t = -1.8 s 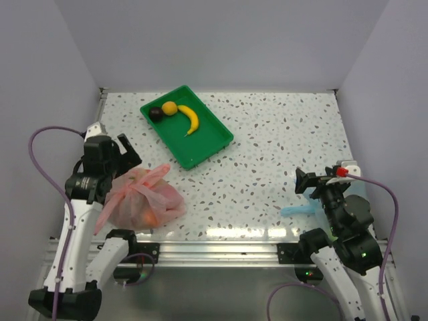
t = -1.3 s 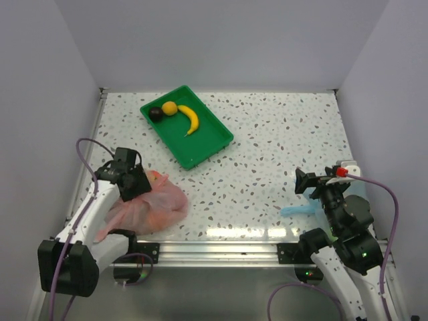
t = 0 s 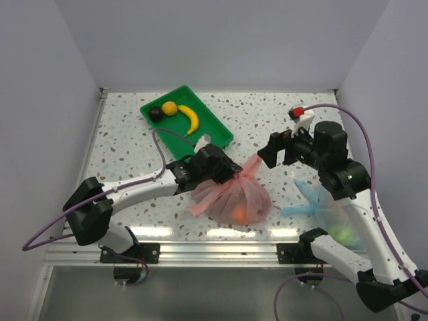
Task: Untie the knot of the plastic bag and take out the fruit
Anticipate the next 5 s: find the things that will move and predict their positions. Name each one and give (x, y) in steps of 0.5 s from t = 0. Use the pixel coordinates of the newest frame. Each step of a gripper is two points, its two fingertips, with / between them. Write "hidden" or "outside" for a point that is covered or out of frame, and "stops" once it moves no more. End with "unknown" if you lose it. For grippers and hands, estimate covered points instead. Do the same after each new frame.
pink plastic bag: (231, 195) (231, 195) (231, 195) (232, 194) (236, 191) (241, 187) (242, 186) (241, 185) (245, 176) (245, 171) (245, 172)
orange: (240, 214) (240, 214) (240, 214) (240, 214) (249, 209) (257, 204) (259, 204) (259, 205) (264, 191) (270, 175) (270, 175)
robot's left gripper: (236, 173)/(241, 169) (215, 157)/(236, 154) (216, 169)/(236, 172) (224, 176)/(230, 177) (206, 160)/(206, 160) (213, 164)/(213, 164) (213, 163)/(213, 163) (208, 168)/(208, 168) (206, 163)/(206, 163) (186, 170)/(205, 167) (210, 150)/(235, 152)
robot's right gripper: (259, 151)/(280, 142) (253, 161)/(272, 154) (237, 190)/(253, 184) (246, 188)/(247, 188) (278, 173)/(278, 173) (262, 163)/(284, 158) (246, 162)/(262, 152) (262, 161)/(262, 161) (291, 135)/(291, 135) (286, 148)/(286, 148) (283, 152)/(283, 152)

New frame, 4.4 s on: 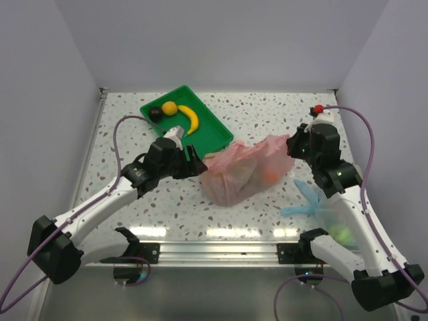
pink plastic bag: (245, 171) (245, 171) (245, 172) (243, 174) (234, 174) stops
robot's left gripper: (193, 170)/(206, 168) (205, 149)/(229, 151) (224, 149)/(248, 152) (196, 169)/(197, 169) (187, 181)/(188, 181) (203, 177)/(207, 178) (208, 180)/(213, 180) (201, 184)/(208, 185) (182, 172)/(206, 179) (204, 140)/(228, 150) (222, 156)/(239, 171)
robot's right gripper: (288, 140)/(288, 140) (283, 152)/(283, 152) (282, 152)/(282, 152) (285, 153)/(285, 153) (283, 146)/(295, 148) (273, 145)/(294, 149) (245, 166)/(261, 172) (247, 167)/(249, 168) (254, 166)/(254, 166) (252, 169)/(252, 169) (252, 170)/(252, 170)

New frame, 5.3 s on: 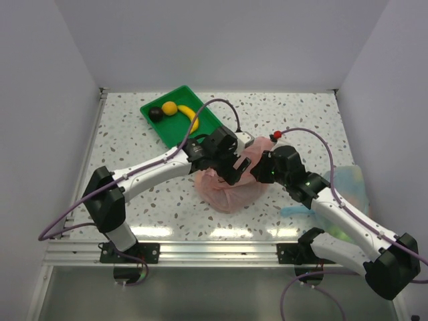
robot's left gripper: (223, 165)/(239, 180) (225, 163)/(225, 163) (204, 148)/(204, 148) (197, 152)/(214, 148) (203, 118)/(224, 120) (224, 167)/(236, 175) (206, 199)/(216, 207) (196, 209)/(200, 212) (192, 207)/(204, 214) (213, 179)/(228, 186) (222, 177)/(236, 183)
robot's right gripper: (251, 171)/(251, 171) (256, 173)/(256, 173) (280, 195)/(280, 195) (272, 181)/(288, 184) (258, 155)/(281, 152) (246, 167)/(266, 162) (246, 177)/(261, 173) (275, 156)/(275, 156) (268, 146)/(285, 150) (262, 150)/(282, 153) (269, 189)/(279, 192)

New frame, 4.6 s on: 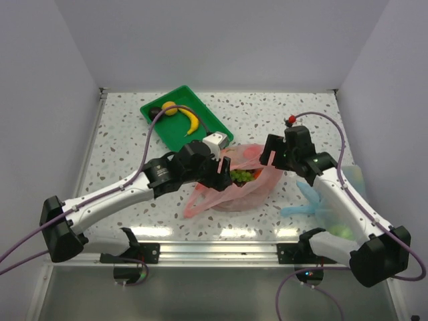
green grape bunch: (239, 176) (241, 177) (240, 178) (239, 181) (236, 185) (233, 184) (232, 182) (234, 179) (233, 179) stops
orange: (261, 175) (263, 180) (263, 181) (262, 184) (260, 185) (259, 181) stops
dark purple grape bunch: (237, 181) hidden hidden hidden (232, 189) hidden hidden (237, 173) (236, 174) hidden hidden
robot's left gripper: (218, 175)/(232, 182) (220, 177)/(235, 182) (213, 180)/(234, 183) (216, 191)/(216, 191) (202, 204)/(213, 207) (232, 172)/(243, 178) (229, 172)/(241, 179) (219, 153)/(233, 157) (225, 159)/(241, 170) (229, 166)/(240, 181) (233, 178)/(237, 184)
robot's right gripper: (261, 159)/(281, 163) (273, 195)/(279, 198) (276, 200)/(278, 201) (275, 199)/(277, 200) (275, 196)/(278, 198) (278, 189)/(279, 189) (279, 191)/(279, 191) (279, 194)/(279, 194) (278, 193)/(279, 193) stops

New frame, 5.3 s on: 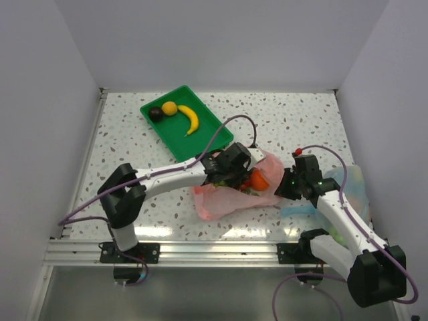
green grape bunch: (227, 181) (219, 171) (200, 137) (179, 128) (180, 125) hidden (184, 124) stops
orange: (259, 181) (259, 181) (259, 181) (259, 181) (259, 181) (259, 181) (259, 181) (259, 181) (243, 171) (212, 133) (177, 116)
robot's left gripper: (234, 174)/(238, 179) (236, 158)/(241, 164) (218, 124)/(224, 126) (171, 110)/(180, 109) (170, 115)/(189, 112) (225, 150)/(243, 159) (248, 176)/(262, 189) (255, 170)/(269, 182) (245, 173)/(259, 185) (217, 126)/(236, 132) (168, 112)/(185, 110)

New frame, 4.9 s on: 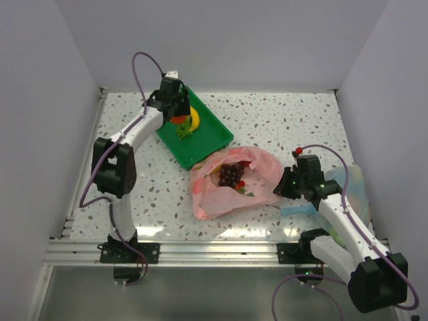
orange: (179, 116) (168, 121) (170, 120) (169, 120) (169, 120) (169, 120) (169, 120) (169, 120) hidden (168, 115) (168, 115)
dark purple grape bunch: (231, 175) (231, 175) (231, 175) (231, 175) (231, 176) (233, 174) (239, 134) (196, 110) (176, 136) stops
robot's left gripper: (169, 111)/(187, 110) (162, 120)/(183, 118) (213, 137)/(234, 145) (227, 169)/(245, 178) (228, 172)/(235, 176) (233, 170)/(234, 171) (235, 133)/(236, 134) (185, 102)/(186, 102) (165, 115)/(187, 114) (199, 131)/(222, 136) (233, 174)/(249, 182)

